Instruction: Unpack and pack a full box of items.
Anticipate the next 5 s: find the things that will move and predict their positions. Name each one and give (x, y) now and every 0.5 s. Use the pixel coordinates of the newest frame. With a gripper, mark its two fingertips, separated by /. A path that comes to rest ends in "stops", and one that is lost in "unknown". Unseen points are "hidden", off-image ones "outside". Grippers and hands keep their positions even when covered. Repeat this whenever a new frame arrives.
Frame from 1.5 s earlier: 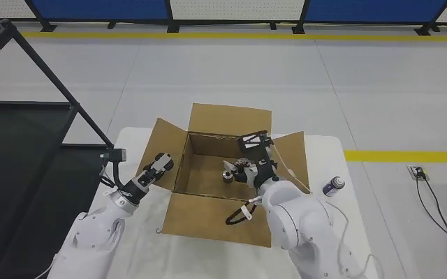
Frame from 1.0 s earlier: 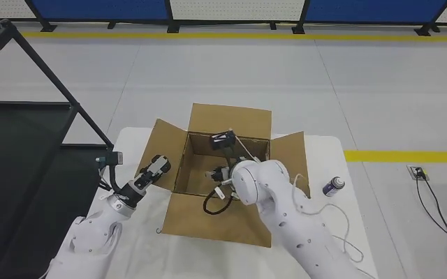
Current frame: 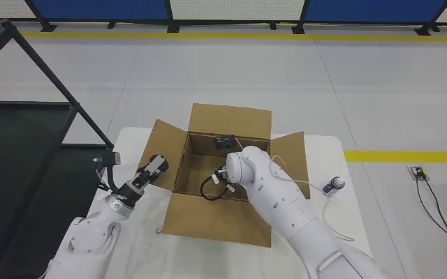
small metal cylinder: hidden hidden hidden hidden hidden (224, 155) (255, 154) (297, 166) (318, 186) (326, 200) (331, 207)
robot's left gripper: (163, 158)/(161, 157) (162, 158)/(160, 157) (161, 158)/(159, 157) (161, 159)/(159, 157) (163, 159)/(162, 157) (166, 158)/(165, 156) (166, 158)/(166, 156) (175, 156)/(176, 154) stops
robot's right gripper: (211, 175)/(242, 171) (218, 174)/(241, 172) (219, 174)/(237, 173) (222, 172)/(231, 171) (211, 161)/(220, 160) (214, 157)/(224, 155) (246, 145)/(257, 145) (291, 160)/(302, 164) (315, 183)/(325, 188) (324, 199)/(334, 205) (324, 203)/(333, 209)

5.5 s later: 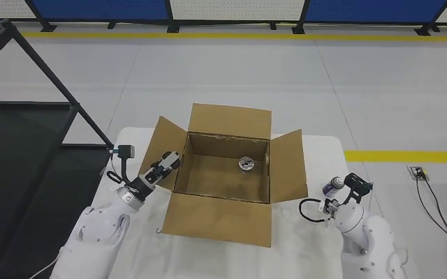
robot's left gripper: (175, 156)/(176, 154) (175, 155)/(175, 154) (174, 156)/(175, 154) (172, 155)/(172, 154) (167, 156)/(166, 155) (162, 158)/(160, 158) (159, 161)/(156, 160) (160, 161)/(157, 160) (157, 161)/(154, 160) stops
robot's right gripper: (327, 201)/(336, 208) (328, 203)/(337, 210) (324, 200)/(340, 212) (325, 169)/(355, 196) (277, 150)/(321, 163) (212, 158)/(254, 153) (219, 162)/(257, 158) (224, 162)/(261, 161) (225, 161)/(261, 161) (234, 161)/(253, 161) (233, 158)/(247, 158)

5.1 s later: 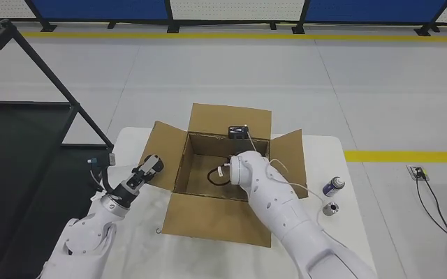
round metal part with holes: hidden hidden (249, 164) (280, 171) (312, 178) (321, 190) (316, 203) (312, 205) stops
robot's left gripper: (158, 159)/(155, 157) (162, 157)/(160, 155) (165, 156)/(163, 154) (169, 156)/(168, 154) (172, 155)/(173, 153) (174, 155)/(176, 154) stops
robot's right gripper: (231, 156)/(245, 156) (227, 157)/(242, 156) (229, 155)/(247, 153) (291, 140)/(309, 146) (326, 163)/(340, 172) (316, 187)/(332, 194) (310, 199)/(327, 203) (306, 200)/(323, 204) (305, 202)/(321, 206) (298, 199)/(330, 208) (305, 183)/(342, 200)

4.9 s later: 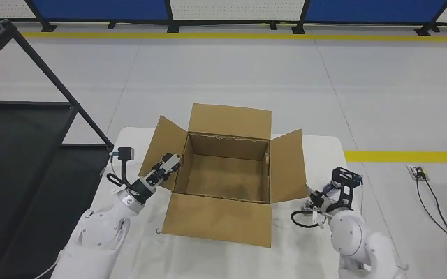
robot's right gripper: (303, 187)/(341, 203) (316, 166)/(336, 184) (320, 172)/(321, 172) (297, 172)/(297, 172) (277, 171)/(277, 171) (266, 168)/(266, 168) (296, 166)/(296, 166) (313, 183)/(327, 191) (314, 189)/(342, 205) (311, 195)/(345, 204) (297, 216)/(334, 210)

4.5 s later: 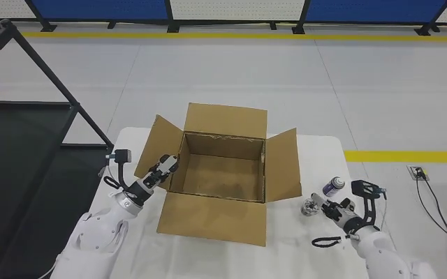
round metal part with holes: (310, 207) (310, 207) (310, 207) (310, 207) (310, 206) (313, 198) (312, 177) (266, 167) (220, 158) (216, 162) (213, 166)
robot's left gripper: (173, 159)/(174, 158) (175, 158)/(177, 157) (173, 158)/(175, 157) (172, 158)/(174, 157) (171, 159)/(172, 158) (170, 159)/(171, 158) (165, 158)/(164, 157) (154, 158)/(149, 156) (149, 160)/(143, 158) stops
robot's right gripper: (311, 195)/(345, 204) (297, 216)/(334, 210) (290, 216)/(327, 211) (289, 211)/(326, 209) (291, 207)/(324, 206) (303, 197)/(319, 198) (311, 168)/(328, 171) (270, 149)/(289, 147) (211, 160)/(227, 154) (204, 167)/(219, 161) (201, 169)/(216, 163)

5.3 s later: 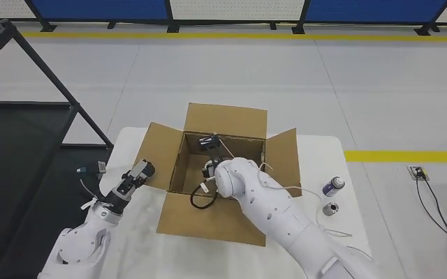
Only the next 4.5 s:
robot's left gripper: (149, 163)/(143, 161) (147, 164)/(141, 162) (148, 164)/(142, 161) (148, 163)/(142, 160) (150, 162)/(144, 159) (152, 160)/(147, 158) (151, 160)/(146, 157) (154, 159)/(150, 156) (161, 158)/(158, 155) (167, 155)/(166, 152)
robot's right gripper: (204, 169)/(218, 165) (207, 167)/(221, 165) (210, 167)/(224, 165) (201, 169)/(233, 164) (197, 166)/(230, 160) (192, 162)/(225, 154) (191, 160)/(227, 152) (210, 159)/(250, 152) (272, 154)/(319, 161) (324, 175)/(367, 198)

